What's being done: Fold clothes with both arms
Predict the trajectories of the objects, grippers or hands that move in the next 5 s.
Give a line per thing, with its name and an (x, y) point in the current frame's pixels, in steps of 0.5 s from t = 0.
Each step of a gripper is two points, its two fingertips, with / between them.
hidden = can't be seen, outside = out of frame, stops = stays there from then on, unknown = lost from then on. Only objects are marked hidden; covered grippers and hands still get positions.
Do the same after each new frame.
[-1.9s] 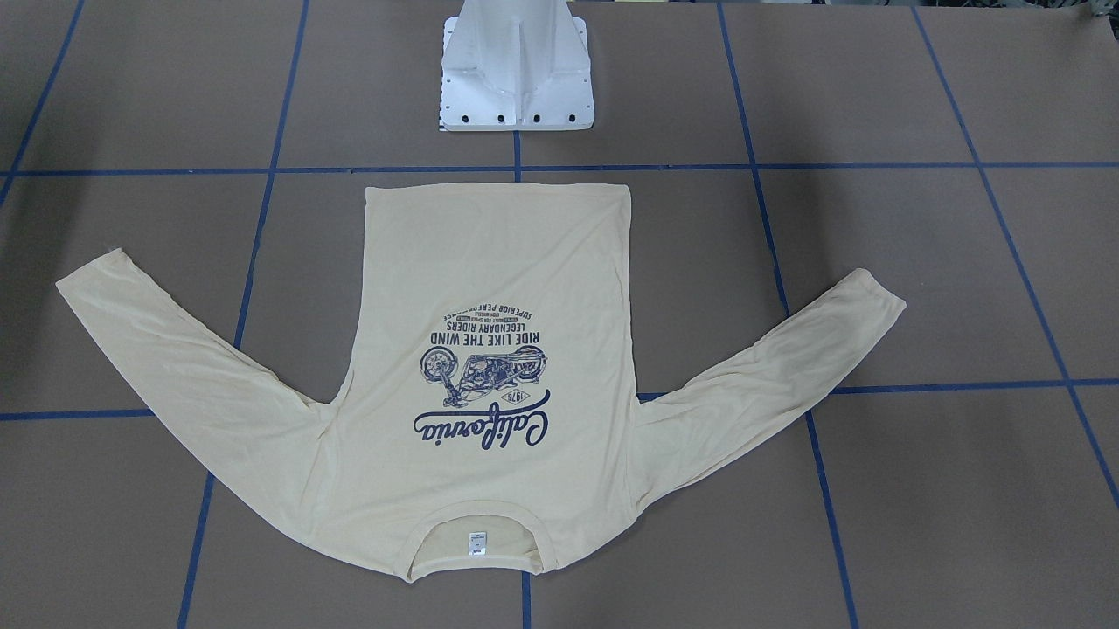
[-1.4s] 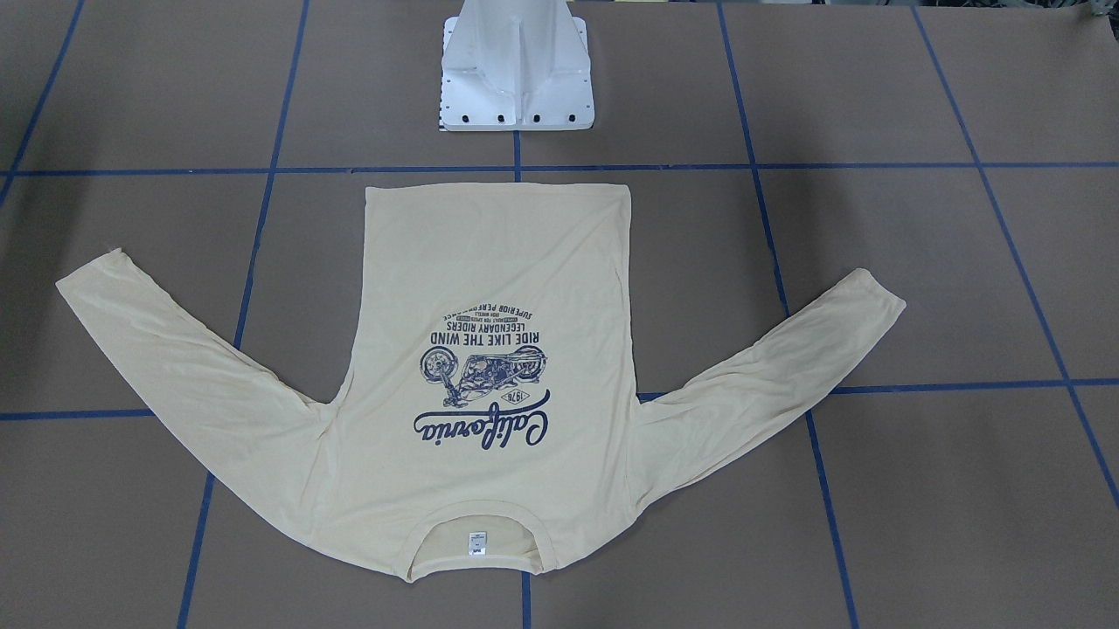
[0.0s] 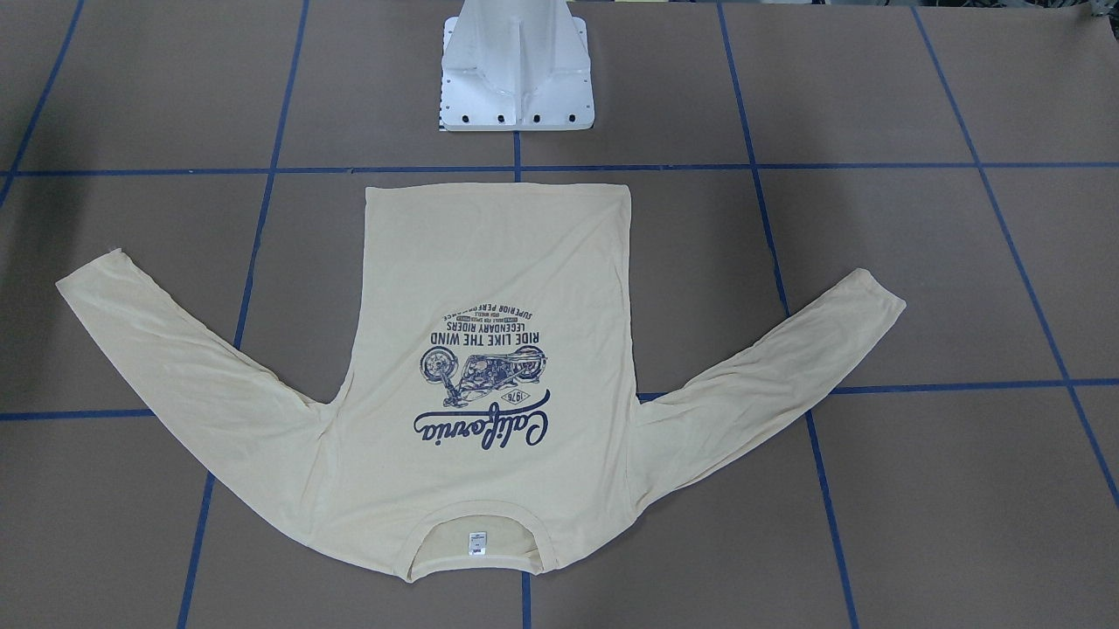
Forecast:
robot's right gripper: outside outside (31, 257)/outside (95, 244)/(29, 256) (122, 252)/(61, 262) (130, 255)/(77, 265) (132, 260)/(85, 268) (122, 266)/(103, 269) (119, 265)/(115, 266) (125, 291)/(121, 293) (252, 361)/(248, 362)

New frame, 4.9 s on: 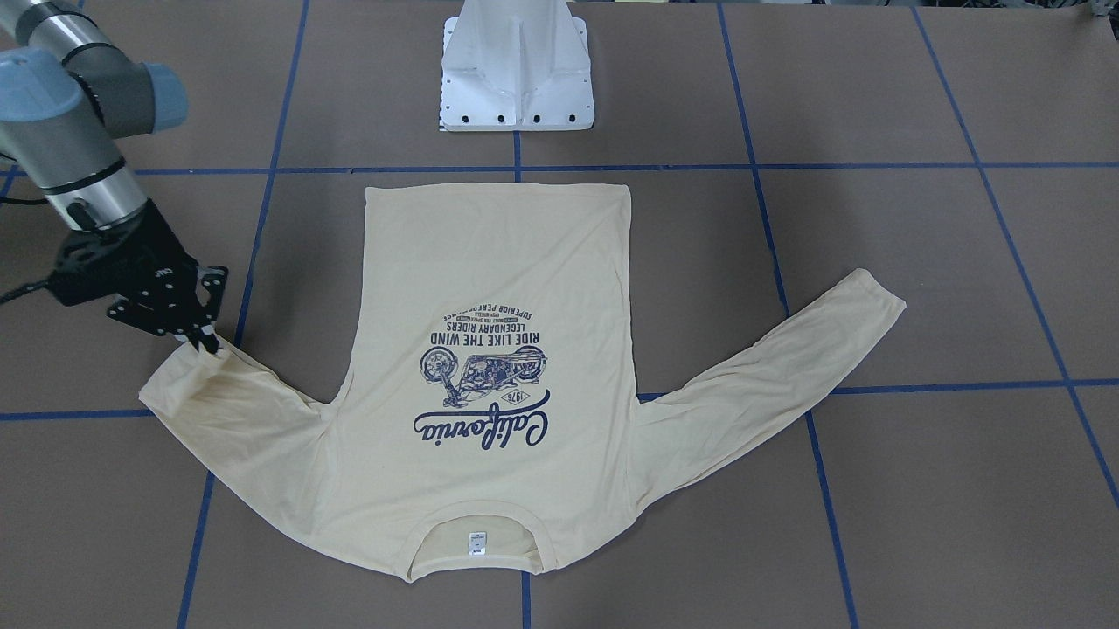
cream long-sleeve printed shirt: (493, 397) (508, 397) (521, 396) stops
robot's left gripper: outside outside outside outside outside outside (1102, 285)/(1024, 261) (986, 286)/(923, 271) (933, 304)/(883, 298) (918, 319)/(880, 316) (919, 319)/(882, 315)
robot's right gripper: (213, 350)/(210, 351) (399, 377)/(395, 378) (568, 398)/(564, 399) (653, 376)/(629, 378) (682, 366)/(614, 367) (559, 366)/(482, 370) (304, 301)/(217, 315) (97, 257)/(1, 276) (32, 239)/outside stops

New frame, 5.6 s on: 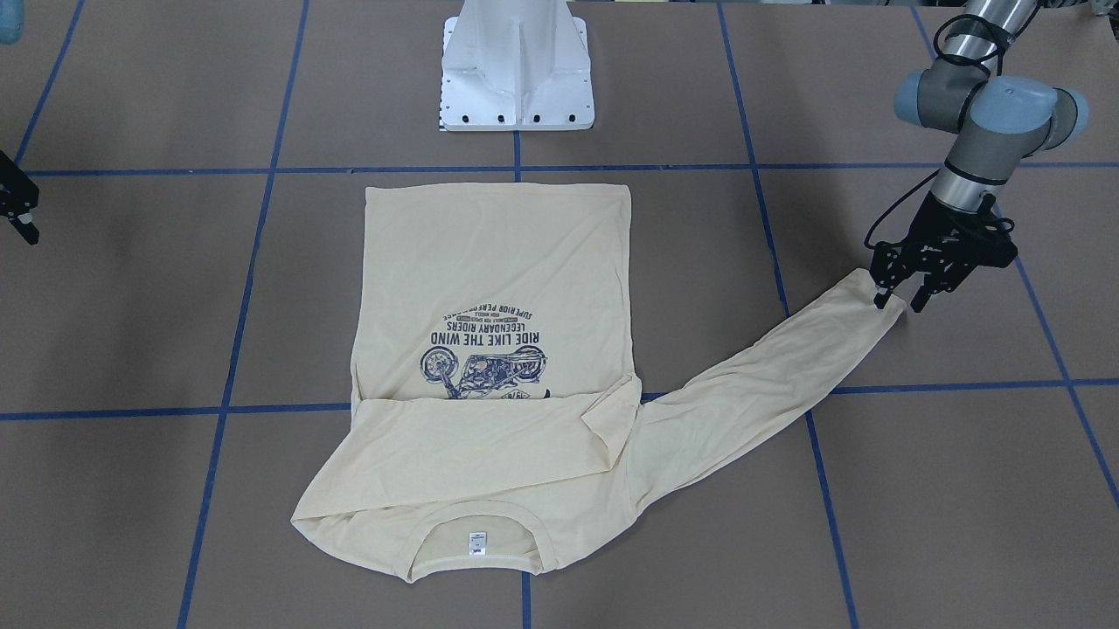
cream long-sleeve printed shirt: (526, 393) (526, 393) (525, 393) (523, 393) (516, 395) (509, 394) (502, 394) (496, 392) stops
robot's left gripper: (913, 311)/(878, 307) (901, 308)/(870, 304) (885, 306)/(883, 305) (852, 280)/(851, 280) (742, 308)/(740, 308) (628, 353)/(626, 353) (521, 399)/(519, 400) (429, 411)/(427, 412) (366, 393)/(351, 399) (371, 357)/(295, 376) (520, 307)/(448, 301)
robot's right gripper: (33, 241)/outside (34, 241)/outside (34, 241)/outside (33, 241)/outside (33, 242)/outside (33, 244)/outside (35, 245)/outside (37, 249)/outside (39, 253)/outside (54, 254)/outside (218, 264)/(141, 279)

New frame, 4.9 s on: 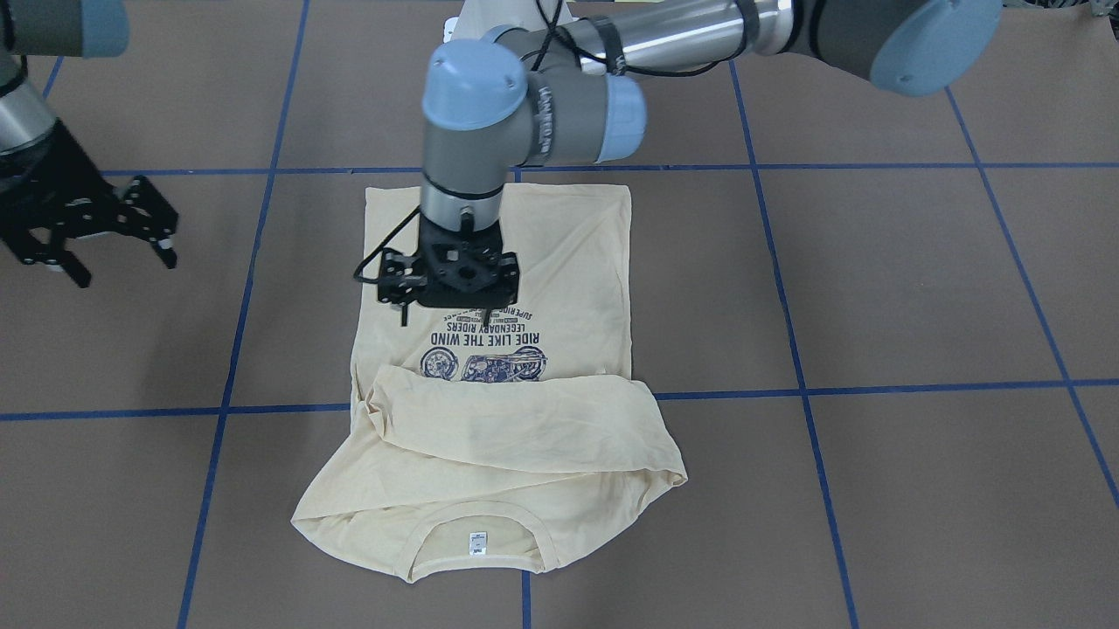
robot's left gripper: (480, 322)/(407, 321) (672, 248)/(606, 234) (709, 214)/(652, 199) (660, 177)/(610, 168) (628, 183)/(599, 179) (640, 196)/(612, 194) (630, 198)/(604, 196) (626, 201)/(601, 199) (628, 201)/(606, 199) (630, 202)/(609, 201) (619, 200)/(613, 199)
robot's right gripper: (169, 264)/(88, 281) (359, 216)/(291, 226) (417, 172)/(355, 175) (386, 177)/(327, 182) stops

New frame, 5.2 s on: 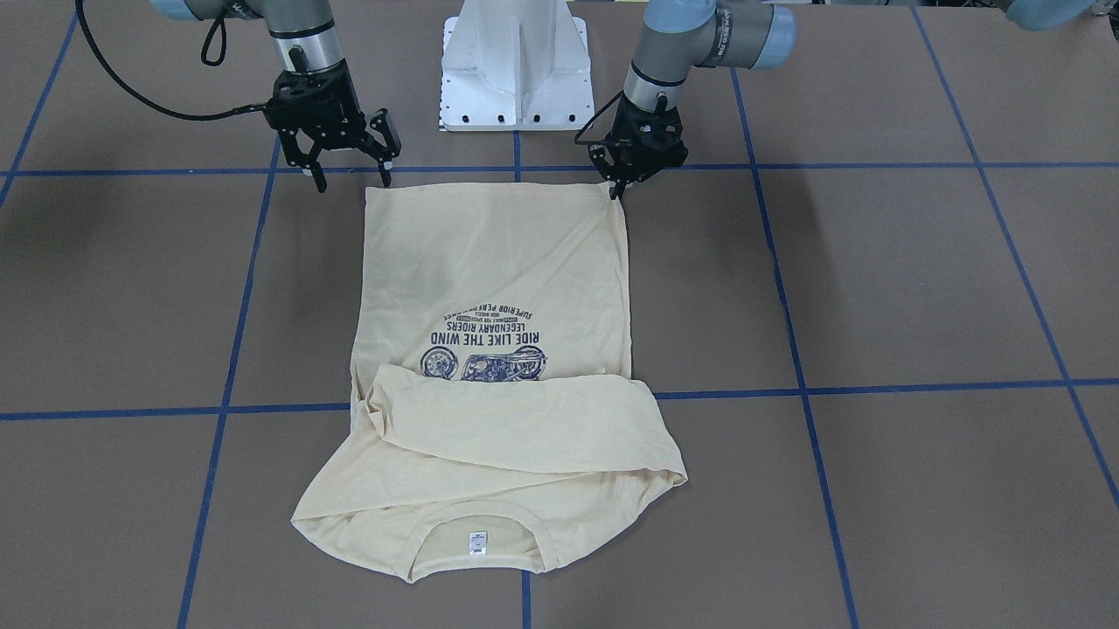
cream long-sleeve printed shirt: (493, 391) (493, 391) (493, 391) (493, 391) (493, 391) (493, 391) (493, 381) (493, 369) (494, 351) (496, 322) (498, 293)
robot's left gripper: (615, 198)/(614, 198) (611, 194)/(610, 194) (609, 192)/(608, 192) (610, 193)/(609, 193) (609, 192)/(608, 192) (608, 192)/(607, 192) (608, 191)/(607, 191) (604, 184)/(603, 184) (599, 97)/(598, 97) (607, 35)/(605, 35) (612, 124)/(611, 124)
robot's right gripper: (386, 186)/(327, 191) (400, 199)/(347, 202) (392, 209)/(351, 209) (391, 209)/(361, 210) (395, 203)/(364, 204) (393, 202)/(362, 203) (390, 202)/(368, 203) (388, 189)/(387, 189) (381, 100)/(380, 101) (368, 23)/(367, 24) (396, 129)/(395, 129)

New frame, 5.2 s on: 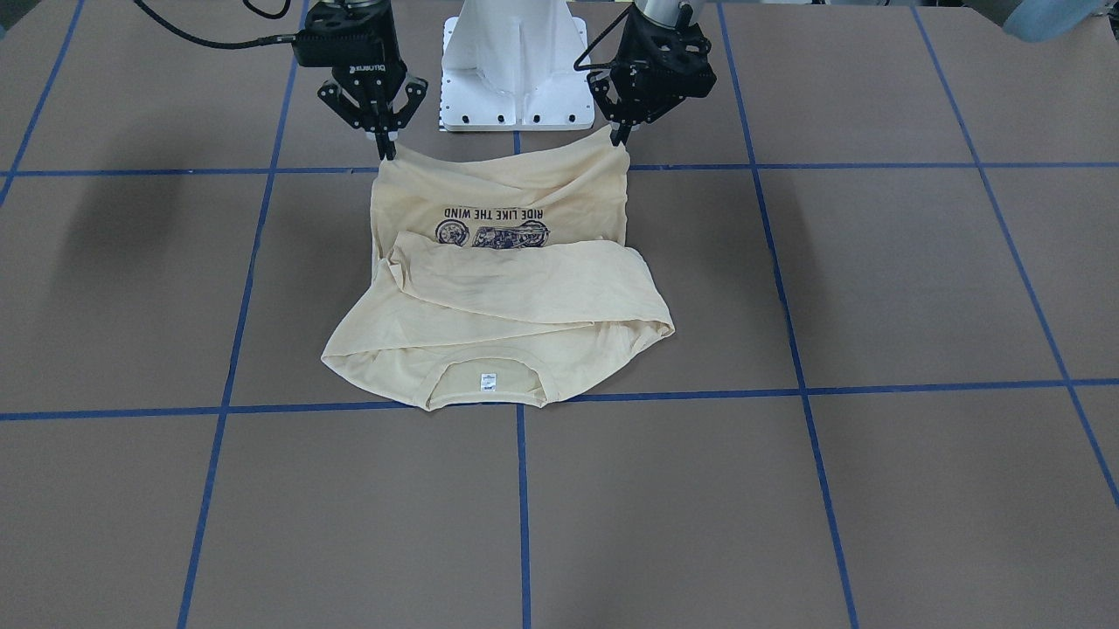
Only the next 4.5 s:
cream long-sleeve printed shirt: (498, 283) (499, 294) (500, 304) stops
robot's left gripper: (619, 146)/(618, 146) (656, 198)/(654, 198) (655, 279)/(653, 279) (661, 331)/(660, 331) (672, 328)/(635, 329) (690, 265)/(625, 254) (666, 231)/(611, 219) (647, 233)/(598, 225) (626, 238)/(595, 233) (615, 238)/(615, 238)
robot's right gripper: (388, 162)/(387, 162) (360, 243)/(358, 243) (358, 309)/(356, 309) (344, 352)/(342, 352) (358, 361)/(334, 358) (356, 334)/(286, 340) (323, 320)/(253, 331) (315, 323)/(244, 334) stops

